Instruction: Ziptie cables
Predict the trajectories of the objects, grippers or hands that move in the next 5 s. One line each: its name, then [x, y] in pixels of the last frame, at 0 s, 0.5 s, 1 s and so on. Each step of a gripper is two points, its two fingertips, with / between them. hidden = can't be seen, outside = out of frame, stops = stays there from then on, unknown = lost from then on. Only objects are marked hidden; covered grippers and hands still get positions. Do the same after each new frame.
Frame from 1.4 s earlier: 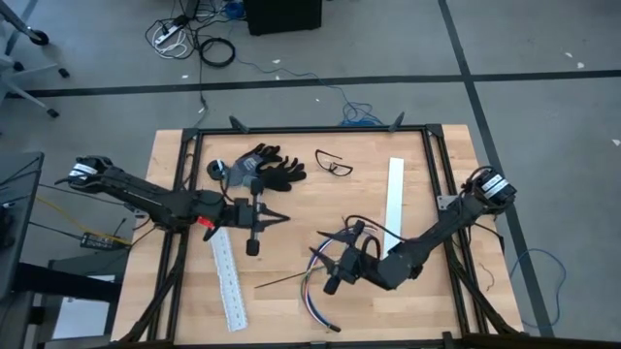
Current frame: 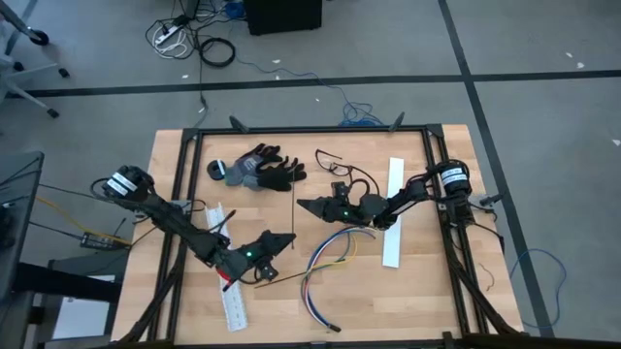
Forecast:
robot's right gripper: [298, 201]/[297, 200] [300, 198]/[299, 198] [299, 192]/[299, 192] [299, 190]/[299, 190] [298, 193]/[299, 193] [298, 190]/[299, 190] [292, 187]/[294, 187] stops

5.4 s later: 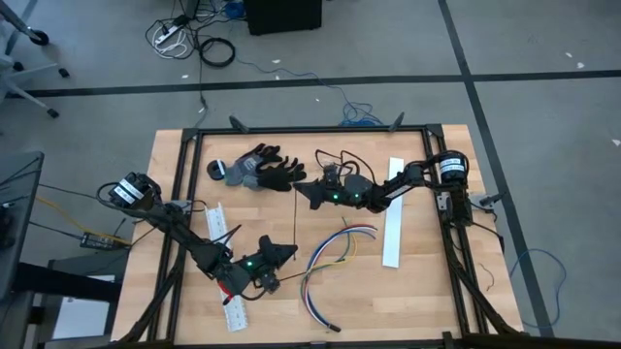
black zip tie: [295, 216] [297, 229] [302, 258] [308, 268] [311, 273] [315, 275] [316, 277] [316, 278] [316, 278] [316, 278] [318, 270]
robot's left gripper: [297, 247]/[297, 247] [297, 259]/[297, 259] [292, 277]/[292, 277] [301, 285]/[301, 285] [296, 289]/[296, 289] [302, 288]/[302, 288] [304, 285]/[304, 285] stops
robot's right gripper: [293, 185]/[293, 185] [291, 215]/[291, 215] [298, 241]/[298, 241] [303, 249]/[303, 249] [312, 256]/[312, 256] [312, 261]/[312, 261] [312, 262]/[312, 262] [312, 263]/[312, 263] [312, 264]/[312, 264] [312, 264]/[312, 264] [315, 251]/[315, 250]

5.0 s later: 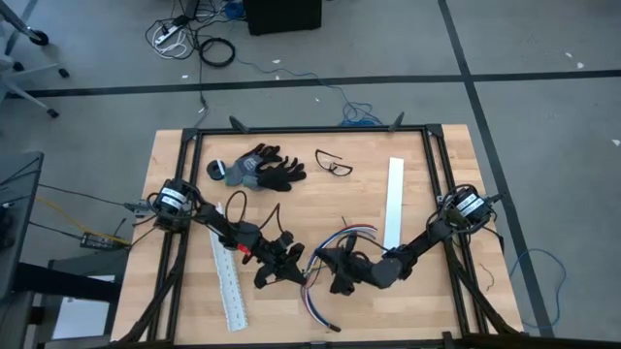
black zip tie: [318, 270] [322, 269] [321, 261] [315, 246] [309, 231] [308, 223] [307, 222] [307, 224] [308, 219] [309, 214] [311, 209]
robot's left gripper: [305, 282]/[305, 282] [307, 279]/[307, 279] [316, 248]/[316, 248] [311, 231]/[311, 231] [310, 203]/[310, 203] [310, 196]/[310, 196] [309, 189]/[309, 189] [308, 183]/[308, 183] [308, 178]/[308, 178] [310, 175]/[310, 175] [311, 169]/[311, 169]
robot's right gripper: [315, 251]/[315, 250] [319, 250]/[322, 242] [320, 248]/[328, 234] [309, 233]/[308, 226] [310, 222]/[307, 217] [302, 225]/[300, 221] [298, 227]/[298, 222] [296, 222]/[296, 218] stops

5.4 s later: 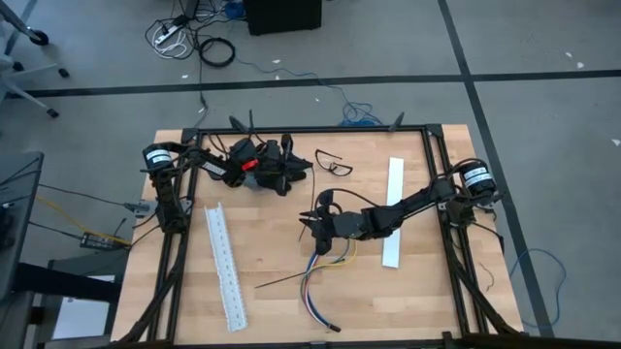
robot's left gripper: [312, 164]/[312, 164] [314, 169]/[314, 169] [319, 177]/[319, 177] [310, 178]/[310, 178] [308, 179]/[308, 179] stops
robot's right gripper: [299, 219]/[299, 215] [299, 217]/[299, 217] [299, 218]/[299, 218] [303, 213]/[303, 213] stops

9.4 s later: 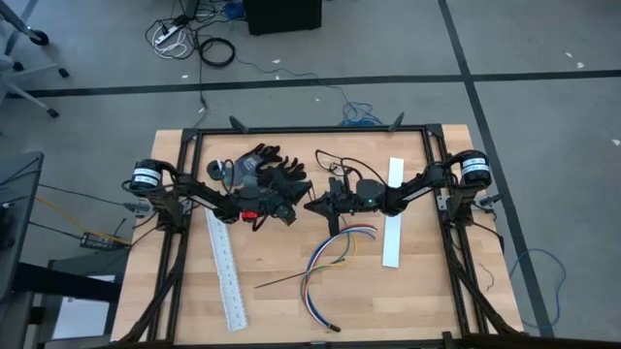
robot's left gripper: [312, 184]/[312, 184] [312, 188]/[312, 188] [313, 190]/[313, 190] [314, 189]/[314, 189] [313, 193]/[313, 193] [311, 196]/[311, 196] [309, 198]/[309, 198] [307, 198]/[307, 198] [307, 198]/[307, 198] [307, 199]/[307, 199] [308, 193]/[308, 193]

